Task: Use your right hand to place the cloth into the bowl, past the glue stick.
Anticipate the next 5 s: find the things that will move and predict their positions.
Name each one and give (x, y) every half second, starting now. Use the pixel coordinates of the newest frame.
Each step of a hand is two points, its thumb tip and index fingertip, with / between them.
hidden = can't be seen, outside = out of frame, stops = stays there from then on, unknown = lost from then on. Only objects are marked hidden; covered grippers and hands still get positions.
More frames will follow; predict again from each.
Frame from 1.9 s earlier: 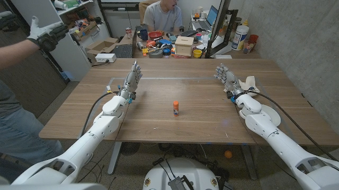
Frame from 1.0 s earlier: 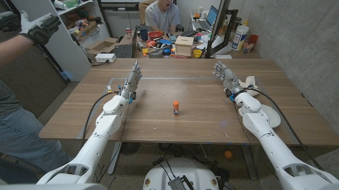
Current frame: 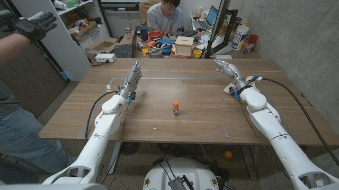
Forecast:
right robot hand: (215, 61)/(216, 60) (213, 64)/(216, 61) (213, 69)/(217, 64) (215, 75)/(219, 66) (219, 79)/(224, 67) (223, 82)/(229, 68) (226, 87)/(235, 72) (230, 90)/(238, 77) (233, 92)/(240, 83) (236, 94)/(240, 86) (238, 92)/(241, 87)
person's gloved right hand: (21, 18)/(45, 12) (37, 18)/(51, 15) (45, 20)/(55, 18) (52, 24)/(60, 22) (57, 25)/(65, 24) (60, 29)/(71, 28) (65, 36)/(77, 35) (70, 43)/(83, 41) (73, 49)/(88, 49) (74, 56)/(87, 60) (72, 57)/(82, 60)

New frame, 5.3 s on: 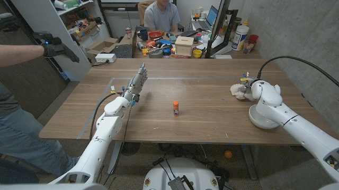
white cloth: (244, 92) (242, 90) (244, 87) (248, 82) (254, 80) (263, 82) (270, 87) (272, 94) (270, 100) (270, 106) (270, 110)
left robot hand: (144, 63)/(145, 69) (144, 63)/(146, 69) (145, 63)/(146, 68) (146, 63)/(147, 68) (147, 62)/(148, 67) (146, 59)/(148, 64) (146, 56)/(149, 61) stops
right robot hand: (239, 91)/(241, 87) (238, 88)/(241, 85) (240, 83)/(243, 81) (245, 79)/(248, 76) (251, 76)/(254, 73) (260, 78)/(264, 75) (268, 83)/(272, 79) (269, 90)/(273, 86) (268, 96)/(271, 92) (267, 101)/(270, 98) (267, 106)/(269, 102)
person's gloved right hand: (71, 58)/(79, 60) (65, 51)/(74, 53) (58, 45)/(69, 47) (47, 39)/(60, 42) (35, 38)/(50, 40) (24, 40)/(40, 42) (17, 47)/(34, 48) (18, 55)/(34, 56) (22, 60)/(38, 61) (26, 65)/(42, 67) (32, 73)/(48, 76)
person's gloved left hand: (1, 7)/(13, 15) (1, 7)/(13, 15) (1, 7)/(13, 14) (1, 6)/(13, 13) (1, 5)/(13, 12) (1, 3)/(12, 8) stops

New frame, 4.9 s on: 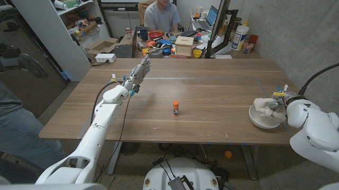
white cloth: (270, 109) (270, 113) (269, 116) (266, 115) (261, 115) (258, 113) stops
white bowl: (264, 116) (265, 116) (268, 116) (266, 116) (259, 115) (256, 115) stops
right robot hand: (267, 105)/(270, 101) (267, 110)/(268, 106) (264, 113)/(266, 108) (259, 115)/(262, 108) (250, 114)/(254, 106) (246, 110)/(252, 102) (247, 105)/(253, 97) (249, 97)/(252, 91) (243, 90)/(245, 83) (232, 80)/(235, 73) (222, 69)/(226, 64)
person's gloved right hand: (31, 72)/(47, 75) (35, 78)/(51, 82) (33, 79)/(51, 81) (26, 73)/(47, 73) (18, 67)/(46, 64) (15, 63)/(44, 58) (13, 57)/(42, 52) (10, 47)/(38, 42) (7, 34)/(37, 31) (12, 21)/(33, 21) (15, 6)/(28, 11)
person's gloved left hand: (1, 1)/(13, 7) (1, 1)/(13, 6) (1, 1)/(12, 6) (1, 1)/(12, 6) (1, 1)/(12, 6) (1, 1)/(12, 7) (1, 1)/(12, 7) (1, 1)/(12, 7) (1, 1)/(11, 7) (1, 2)/(8, 8) (1, 3)/(5, 9)

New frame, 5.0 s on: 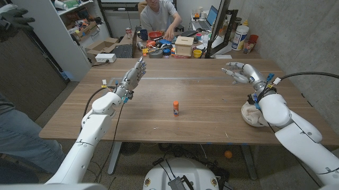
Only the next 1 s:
left robot hand: (142, 58)/(145, 61) (138, 58)/(141, 61) (132, 58)/(137, 61)
right robot hand: (222, 69)/(226, 64) (218, 60)/(217, 56) (215, 56)/(215, 53)
person's gloved right hand: (15, 6)/(28, 11) (8, 2)/(21, 4) (2, 2)/(13, 2)

